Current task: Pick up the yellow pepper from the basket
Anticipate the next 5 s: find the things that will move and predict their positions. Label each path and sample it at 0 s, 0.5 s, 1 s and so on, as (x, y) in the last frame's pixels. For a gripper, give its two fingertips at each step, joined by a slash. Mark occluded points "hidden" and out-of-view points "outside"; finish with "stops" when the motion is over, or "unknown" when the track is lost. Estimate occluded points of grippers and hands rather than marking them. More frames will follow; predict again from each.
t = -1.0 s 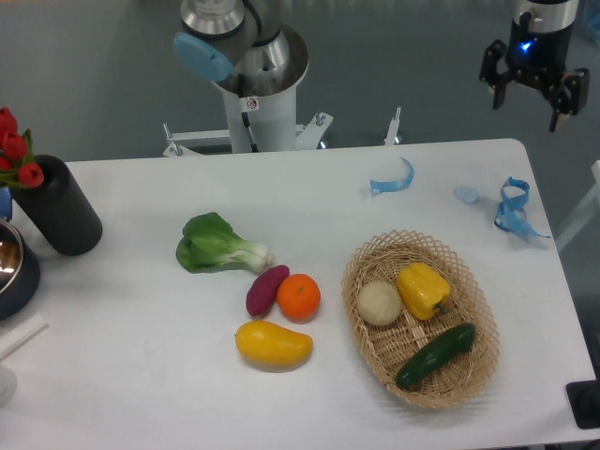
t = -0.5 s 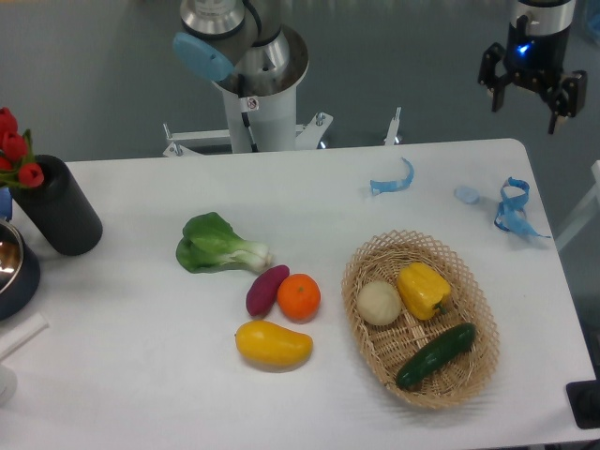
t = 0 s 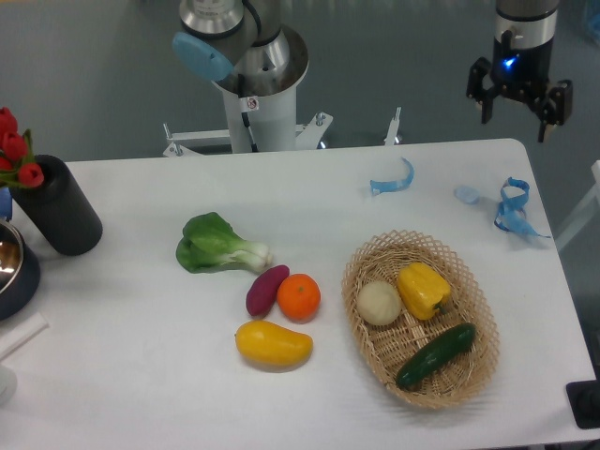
yellow bell pepper: (424, 291) (424, 291) (424, 291) (424, 291) (424, 291) (424, 291) (424, 291) (425, 291) (428, 292) (468, 272) (493, 239)
gripper: (541, 134)/(489, 118) (517, 159)/(460, 154) (500, 223)/(444, 229) (491, 273)/(440, 283) (470, 276)/(423, 286) (466, 278)/(420, 288) (460, 280)/(415, 290) (455, 284)/(421, 292) (451, 287)/(428, 292) (497, 266)/(468, 270) (514, 239)/(484, 236)

